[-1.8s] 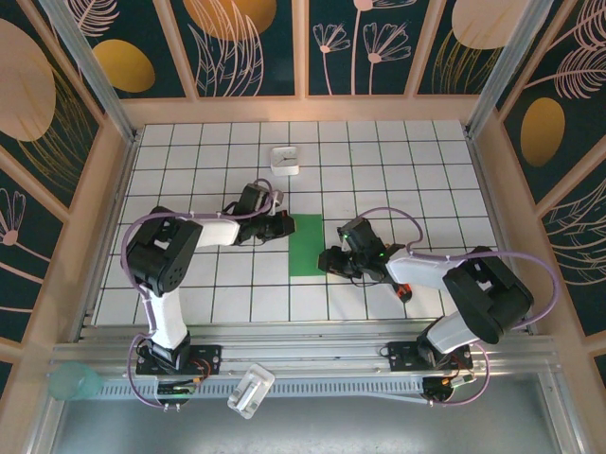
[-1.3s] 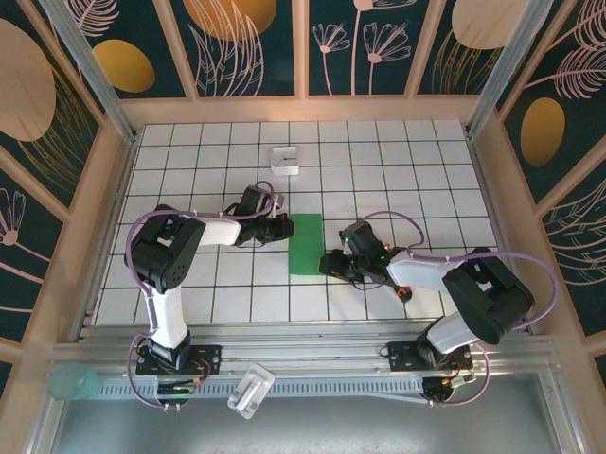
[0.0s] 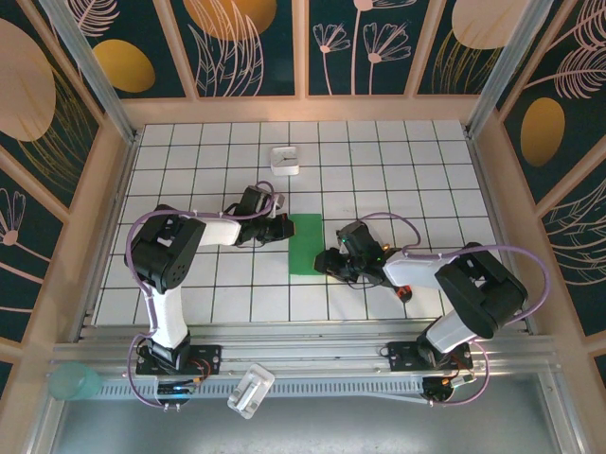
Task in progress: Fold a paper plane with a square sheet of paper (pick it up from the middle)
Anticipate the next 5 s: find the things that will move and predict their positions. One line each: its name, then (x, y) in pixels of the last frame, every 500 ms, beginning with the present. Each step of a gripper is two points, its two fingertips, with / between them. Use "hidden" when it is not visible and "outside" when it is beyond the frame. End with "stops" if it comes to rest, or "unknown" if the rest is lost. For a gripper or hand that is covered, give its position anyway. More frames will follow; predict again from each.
green folded paper: (307, 244) (307, 244) (307, 244) (306, 244) (306, 245) (307, 245) (307, 245) (308, 246) (309, 246) (313, 250) (316, 258)
robot's left gripper: (293, 231)/(293, 231) (293, 231)/(293, 231) (293, 231)/(293, 231) (293, 232)/(293, 231) (287, 231)/(297, 229) (297, 249)/(314, 263) (310, 254)/(324, 272) (317, 259)/(320, 264) (319, 262)/(320, 262) (322, 261)/(322, 262) (323, 269)/(323, 269)
robot's right gripper: (316, 266)/(324, 270) (316, 262)/(324, 265) (317, 256)/(322, 259) (319, 248)/(321, 250) (319, 247)/(319, 247) (319, 248)/(319, 248) (319, 249)/(319, 249) (319, 250)/(319, 250) (322, 247)/(324, 249) (327, 226)/(332, 229) (314, 229)/(318, 231)

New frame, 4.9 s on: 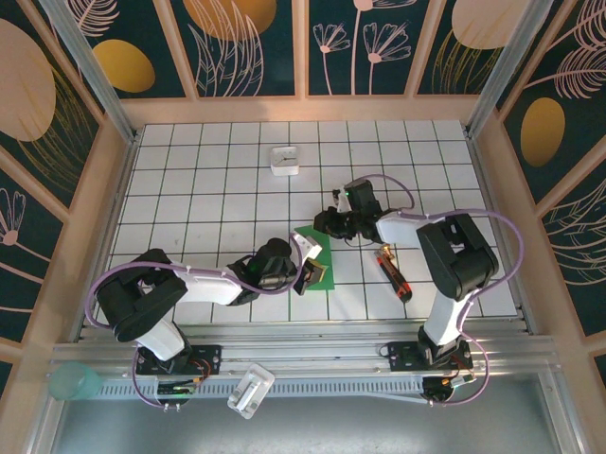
robot's left gripper: (323, 269)/(324, 269) (319, 264)/(319, 264) (313, 259)/(313, 259) (309, 261)/(310, 261) (307, 262)/(307, 262) stops

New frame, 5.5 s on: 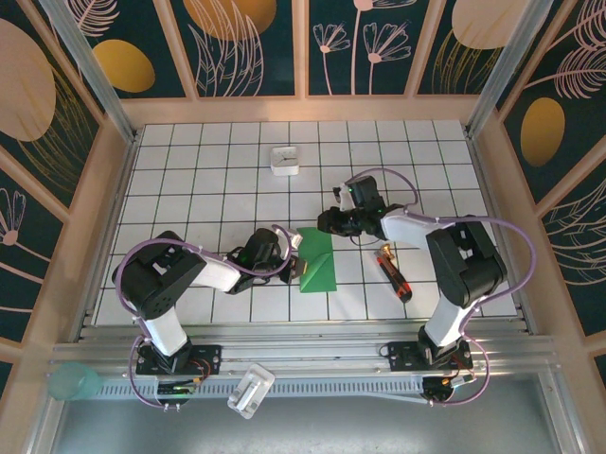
robot's right gripper: (318, 226)/(323, 227) (324, 232)/(329, 233) (328, 246)/(331, 246) (310, 277)/(310, 277) (303, 282)/(303, 282) (303, 284)/(303, 284) (300, 286)/(300, 286) (298, 288)/(298, 288) (306, 285)/(306, 285) (317, 266)/(317, 266) (314, 263)/(314, 263)

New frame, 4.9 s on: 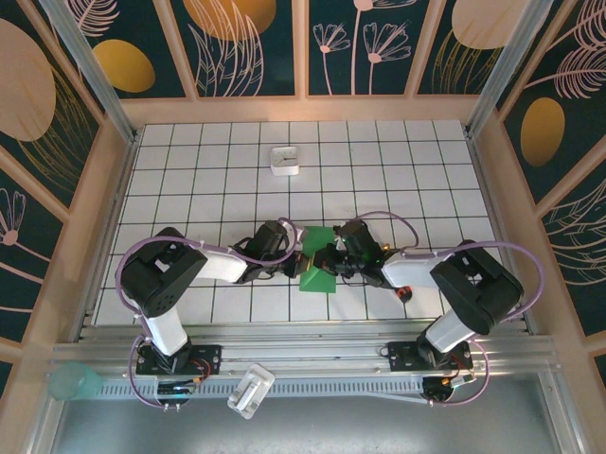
robot's right gripper: (314, 262)/(314, 262) (319, 264)/(319, 264) (328, 261)/(328, 261) (322, 256)/(322, 256) (325, 257)/(325, 257) (337, 253)/(337, 253) (328, 250)/(328, 250) (318, 259)/(318, 259) (312, 269)/(312, 269) (312, 276)/(312, 276) (318, 268)/(318, 268)

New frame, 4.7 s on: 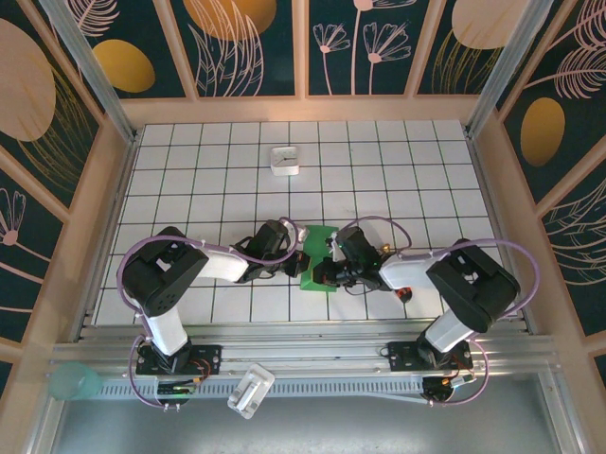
robot's left gripper: (307, 262)/(308, 262) (307, 261)/(308, 262) (307, 261)/(308, 261) (307, 261)/(308, 261) (307, 261)/(308, 261) (302, 256)/(310, 258) (309, 266)/(310, 266) (316, 275)/(317, 275) (312, 278)/(313, 278) (306, 285)/(306, 285) (305, 285)/(306, 285)
robot's right gripper: (313, 278)/(313, 278) (315, 266)/(315, 266) (323, 264)/(323, 264) (333, 258)/(333, 258) (323, 257)/(323, 257) stops

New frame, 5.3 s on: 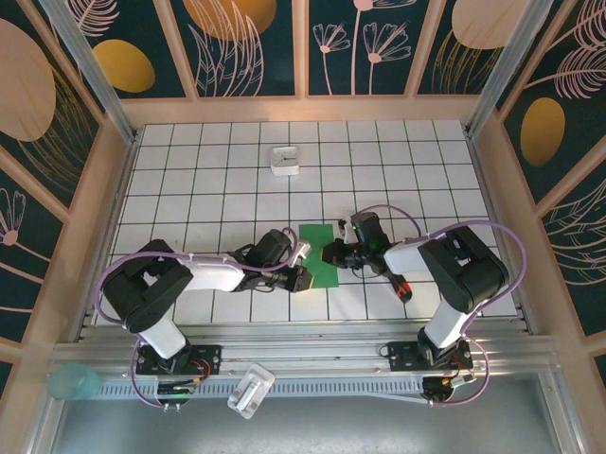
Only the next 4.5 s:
robot's left gripper: (311, 282)/(311, 282) (308, 284)/(308, 285) (308, 285)/(308, 285) (308, 285)/(308, 285) (308, 285)/(308, 285) (308, 285)/(308, 285) (308, 276)/(314, 278) (302, 252)/(311, 252) (309, 255)/(313, 256) (308, 259)/(311, 259)
robot's right gripper: (322, 257)/(322, 257) (321, 258)/(321, 258) (313, 270)/(313, 270) (311, 274)/(311, 274) (320, 265)/(320, 265) (332, 254)/(332, 254) (343, 239)/(343, 239) (334, 255)/(337, 256) (333, 273)/(340, 275) (330, 279)/(339, 281)

